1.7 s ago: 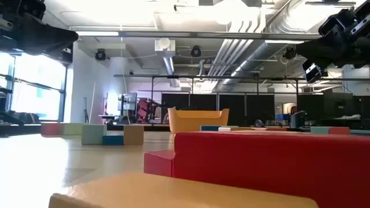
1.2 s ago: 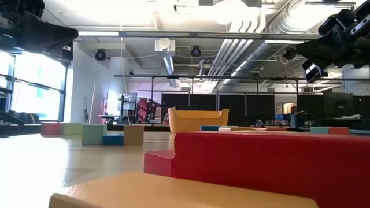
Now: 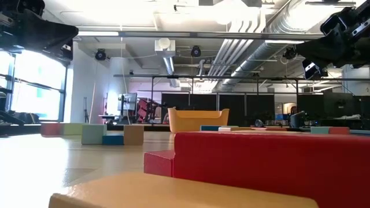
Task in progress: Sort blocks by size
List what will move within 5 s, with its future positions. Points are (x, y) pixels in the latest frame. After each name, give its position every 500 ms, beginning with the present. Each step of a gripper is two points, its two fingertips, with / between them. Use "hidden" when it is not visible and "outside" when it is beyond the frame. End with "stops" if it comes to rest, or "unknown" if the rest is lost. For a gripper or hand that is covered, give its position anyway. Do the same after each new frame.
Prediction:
red-orange block: (339, 132) (339, 132) (339, 132) (339, 132) (339, 132) (336, 132) (323, 132) (310, 132) (301, 132) (293, 131) (285, 131)
robot's left gripper: (78, 31)/(78, 31) (78, 30)/(78, 30) (79, 31)/(79, 31) (82, 32)/(82, 32) (84, 32)/(84, 32) (84, 28)/(84, 28) (84, 28)/(84, 28) (85, 29)/(85, 29) (86, 30)/(86, 30) (88, 32)/(88, 32) (88, 29)/(88, 29)
robot's right gripper: (295, 49)/(295, 49) (285, 46)/(285, 46) (281, 12)/(281, 12) (248, 26)/(248, 27) (311, 80)/(314, 82) (348, 119)/(353, 115) (338, 129)/(341, 127) (308, 101)/(294, 107) (322, 126)/(276, 122) (316, 151)/(281, 147) (282, 49)/(281, 50)

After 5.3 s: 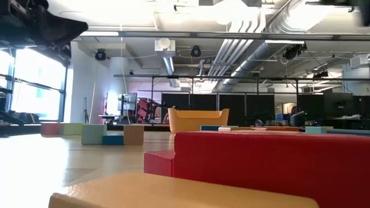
red-orange block: (284, 131) (284, 131) (284, 131) (288, 96) (295, 44) hidden hidden hidden hidden hidden hidden
robot's left gripper: (88, 25)/(88, 25) (88, 21)/(88, 21) (88, 22)/(88, 22) (88, 25)/(88, 25) (89, 24)/(89, 24) (88, 21)/(88, 21) (88, 21)/(88, 21) (92, 28)/(92, 28) (113, 30)/(113, 30) (155, 29)/(155, 29) (179, 27)/(179, 27)
robot's right gripper: outside (281, 101)/(281, 102) (284, 143)/(281, 136) (275, 134)/(274, 132) outside outside outside (321, 38)/(317, 48) (206, 42)/(208, 51) (209, 48)/(211, 55) (258, 15)/(247, 31)

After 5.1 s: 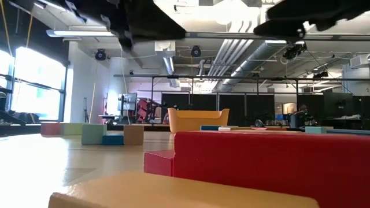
tan wooden block: (235, 131) (235, 131) (235, 131) (235, 131) (215, 96) (183, 45) hidden hidden hidden hidden hidden
robot's left gripper: (186, 38)/(186, 38) (227, 94)/(236, 91) (227, 120)/(242, 116) (222, 138)/(237, 138) (226, 116)/(232, 115) (82, 21)/(75, 14) outside outside outside outside (124, 44)/(136, 38)
robot's right gripper: (268, 16)/(255, 32) (289, 26)/(273, 41) (287, 35)/(272, 47) (287, 38)/(272, 49) (287, 39)/(273, 50) (288, 40)/(273, 51) (288, 41)/(273, 51) (288, 41)/(272, 51) (288, 41)/(273, 51) (283, 40)/(271, 50) (283, 40)/(271, 50)

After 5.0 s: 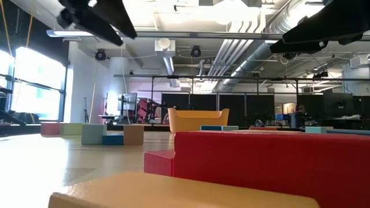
robot's left gripper: (124, 44)/(136, 38) (113, 88)/(125, 88) (99, 103)/(112, 105) (106, 103)/(118, 104) (115, 100)/(128, 100) (125, 96)/(138, 94) (129, 94)/(142, 92) (129, 94)/(142, 92) (130, 93)/(142, 92) (131, 89)/(144, 88) (139, 70)/(153, 67)

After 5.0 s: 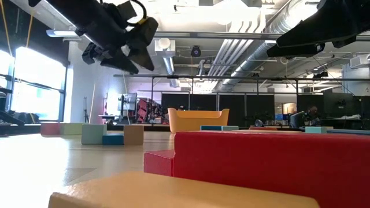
robot's left gripper: (139, 70)/(153, 67) (121, 73)/(133, 70) (75, 100)/(89, 103) (42, 109)/(55, 116) (42, 111)/(56, 120) (68, 116)/(83, 122) (137, 103)/(149, 96) (105, 104)/(119, 103) (73, 112)/(83, 114) (73, 122)/(73, 122) (99, 127)/(99, 127)
robot's right gripper: (277, 44)/(268, 54) (277, 44)/(268, 55) (277, 44)/(268, 55) (277, 44)/(268, 55) (277, 45)/(268, 55) (278, 47)/(269, 57) (278, 47)/(269, 57) (277, 47)/(268, 57) (267, 53)/(260, 62) stops

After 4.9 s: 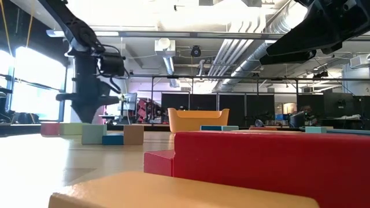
flat red block: hidden (138, 132) (133, 134) (132, 134) (132, 134) (133, 134) (136, 134) (136, 134) (149, 123) (179, 96) (197, 80)
robot's left gripper: (87, 128)/(87, 128) (128, 134)/(128, 134) (153, 102)/(153, 102) (148, 108)/(151, 109) (138, 121)/(141, 122) (131, 130)/(133, 130) (145, 112)/(148, 108) (130, 129)/(132, 131) (133, 140)/(135, 141) (176, 100)/(180, 99) (191, 89)/(194, 90)
robot's right gripper: (267, 53)/(261, 62) (267, 53)/(261, 63) (269, 53)/(262, 63) (269, 53)/(262, 64) (269, 53)/(262, 64) (262, 55)/(257, 66) (261, 57)/(257, 66) (263, 55)/(258, 66) (262, 57)/(256, 67) (275, 45)/(269, 51) (277, 53)/(272, 57)

